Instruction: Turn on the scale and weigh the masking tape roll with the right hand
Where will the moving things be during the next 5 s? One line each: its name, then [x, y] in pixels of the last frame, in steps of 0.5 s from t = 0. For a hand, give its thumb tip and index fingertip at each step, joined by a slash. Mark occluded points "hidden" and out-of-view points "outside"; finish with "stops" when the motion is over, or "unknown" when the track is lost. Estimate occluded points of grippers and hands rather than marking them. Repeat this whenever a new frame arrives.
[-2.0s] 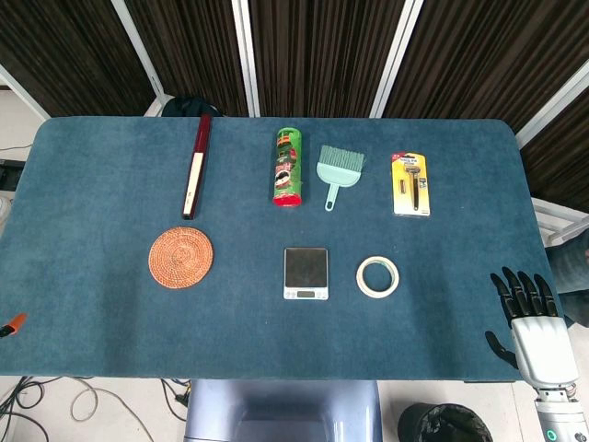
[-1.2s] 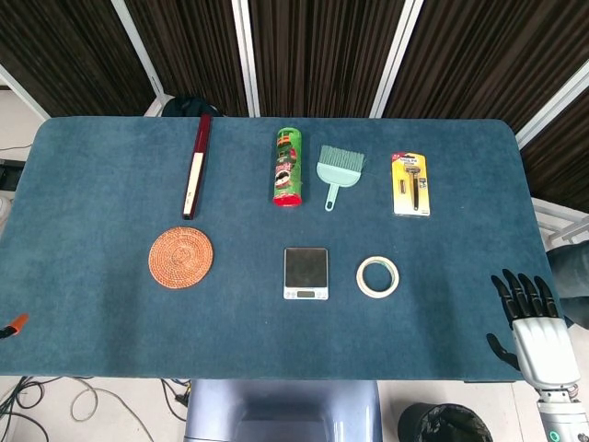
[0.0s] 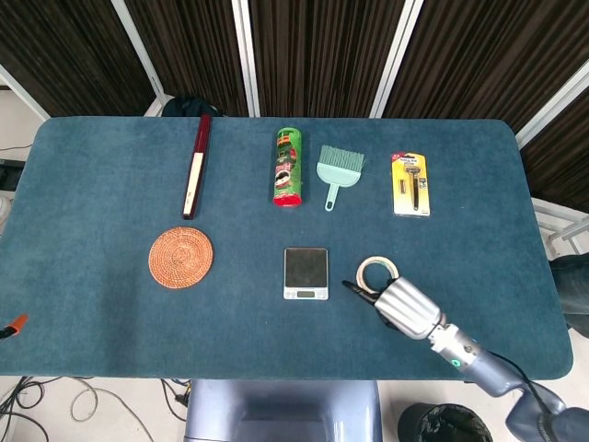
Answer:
right robot hand: [378, 311]/[343, 282] [357, 327]/[320, 299] [340, 318]/[304, 289] [328, 316]/[293, 288] [324, 317]/[289, 292] stops

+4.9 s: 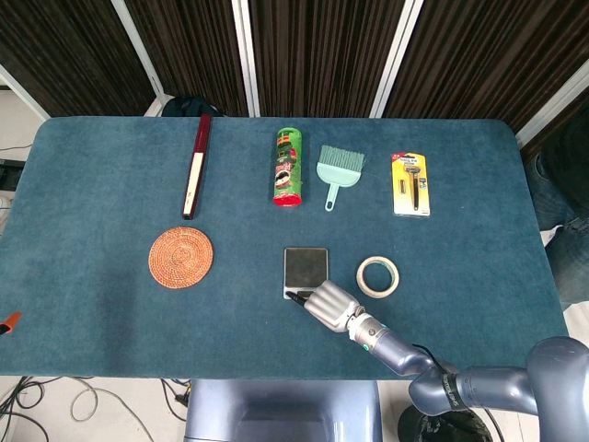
masking tape roll: [377, 277] [377, 277] [377, 277] [377, 277] [377, 277] [377, 277] [377, 277] [377, 277] [377, 277] [367, 274] [336, 267]
right robot hand: [321, 318]/[286, 293] [321, 318]/[288, 293] [321, 318]/[288, 293] [319, 306]/[287, 273] [337, 297]/[309, 256] [357, 298]/[331, 254] [370, 300]/[344, 258] [379, 299]/[352, 258] [382, 298]/[355, 257] [373, 295]/[348, 257] [345, 288]/[319, 251]

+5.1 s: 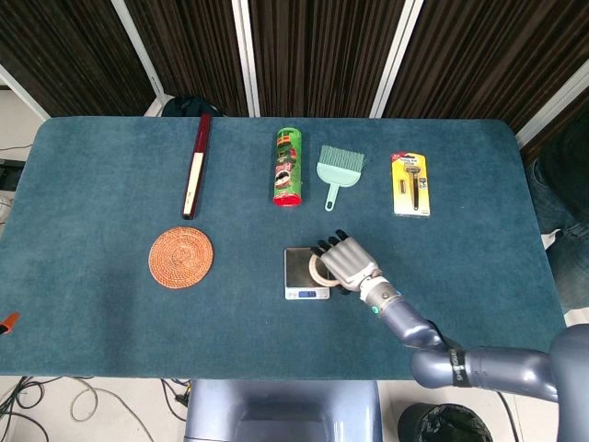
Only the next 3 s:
masking tape roll: [329, 266] [307, 269] stops
right robot hand: [339, 286]/[312, 250] [315, 290]/[290, 253] [314, 288]/[287, 251] [315, 288]/[288, 251] [322, 285]/[293, 243] [361, 279]/[336, 229] [406, 276]/[387, 222]

